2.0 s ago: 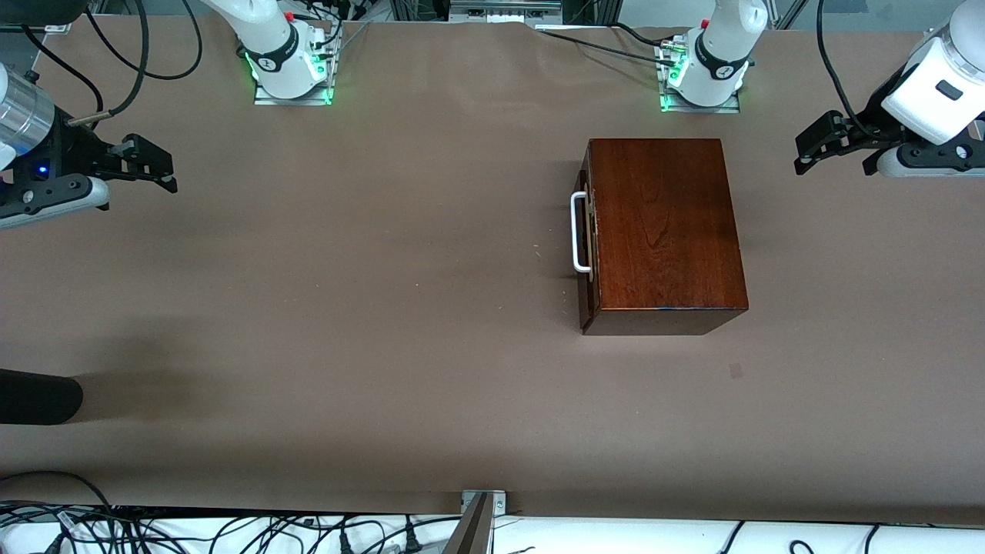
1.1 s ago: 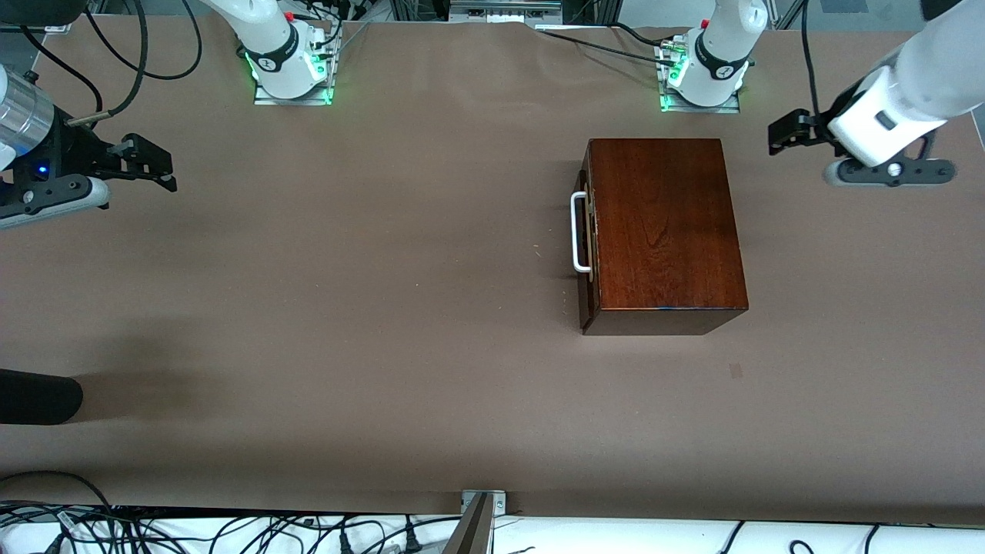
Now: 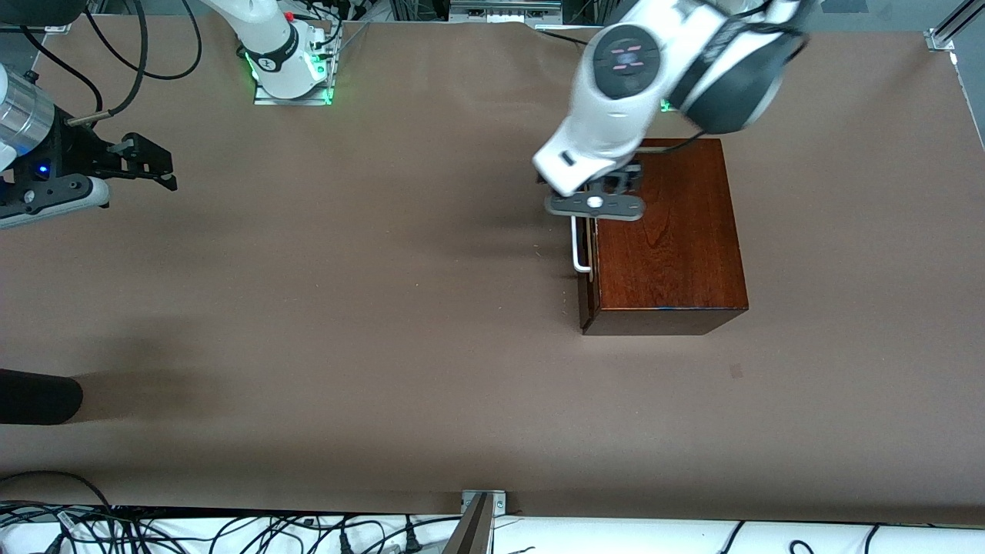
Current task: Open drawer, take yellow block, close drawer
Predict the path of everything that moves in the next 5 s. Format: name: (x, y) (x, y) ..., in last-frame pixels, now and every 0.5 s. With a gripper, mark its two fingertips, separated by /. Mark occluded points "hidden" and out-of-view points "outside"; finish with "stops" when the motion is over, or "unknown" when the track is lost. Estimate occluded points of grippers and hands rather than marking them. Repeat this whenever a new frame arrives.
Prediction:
wooden drawer with white handle: (646, 234) (646, 234) (646, 234) (642, 234) (626, 234) (608, 234) stops
robot's left gripper: (558, 185)/(610, 189) (529, 208)/(575, 209) (540, 224)/(583, 224) (536, 231)/(578, 231) (510, 228)/(552, 228) (471, 213)/(513, 215) (469, 217)/(513, 218) (534, 222)/(583, 225) (671, 233)/(733, 244) (799, 217)/(865, 227) (821, 207)/(886, 205)
robot's right gripper: (110, 201)/(172, 186) (110, 201)/(172, 186) (110, 201)/(171, 186) (110, 202)/(171, 186) (110, 202)/(171, 186) (109, 202)/(171, 186) (110, 202)/(171, 186) (109, 202)/(171, 186) (108, 202)/(170, 187) (114, 206)/(175, 190) (239, 207)/(291, 178)

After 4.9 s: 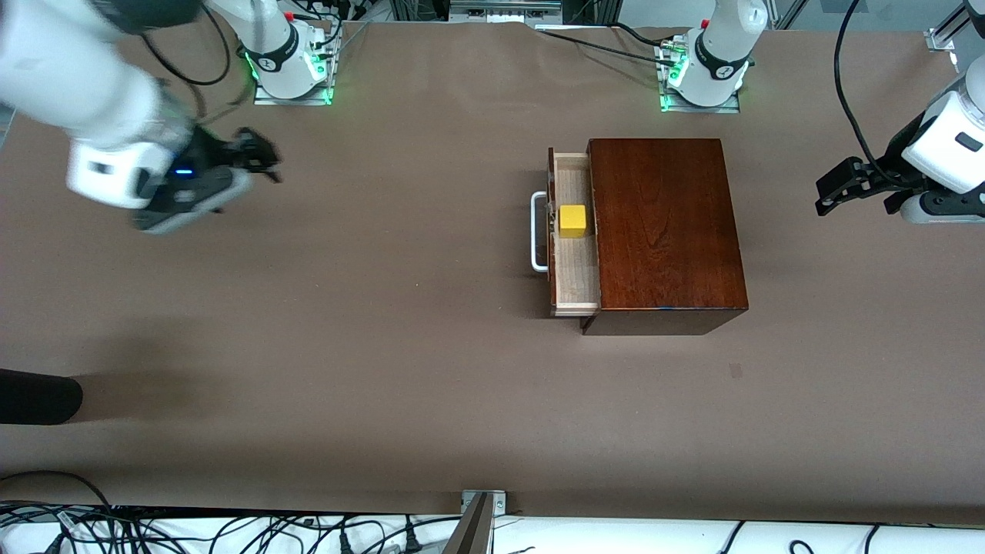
yellow block: (573, 220) (573, 220) (573, 220) (573, 220) (573, 220) (573, 220) (547, 234) (502, 257) (403, 294) (301, 289) (277, 282)
robot's left gripper: (821, 206)/(886, 205) (826, 196)/(889, 192) (828, 197)/(892, 197) (827, 197)/(891, 197) (826, 197)/(890, 197) (826, 197)/(890, 197) (826, 197)/(890, 197) (826, 197)/(890, 197) (816, 195)/(880, 197) (694, 143)/(745, 175) (587, 147)/(616, 191)
robot's right gripper: (219, 207)/(273, 179) (422, 174)/(456, 133) (542, 187)/(557, 147) (564, 221)/(568, 182) (566, 231)/(567, 194) (566, 232)/(567, 207) (570, 220)/(571, 198) (546, 226)/(551, 202) (378, 314)/(401, 288) (263, 288)/(291, 271) (263, 282)/(288, 274)

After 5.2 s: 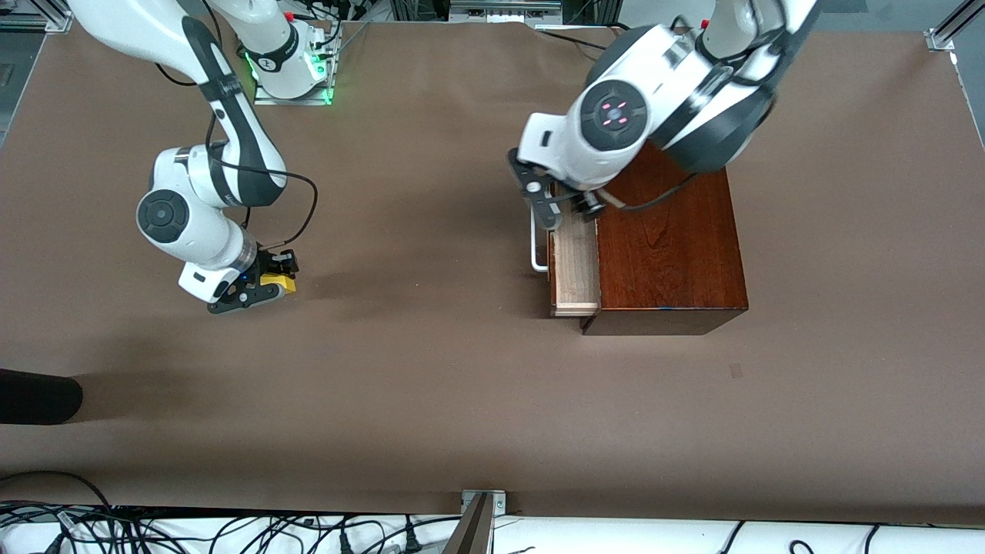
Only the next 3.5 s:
wooden drawer with white handle: (608, 234) (608, 234) (616, 234) (636, 234) (646, 234) stops
robot's left gripper: (558, 161)/(582, 205) (510, 181)/(517, 224) (526, 209)/(525, 251) (561, 214)/(563, 258) (569, 213)/(573, 257) (620, 176)/(650, 222) (756, 178)/(809, 215) (832, 167)/(899, 182)
robot's right gripper: (266, 282)/(289, 275) (274, 277)/(296, 273) (273, 282)/(299, 277) (214, 281)/(261, 271) (149, 223)/(206, 209) (127, 210)/(188, 196) (121, 212)/(184, 198) (117, 214)/(181, 200)

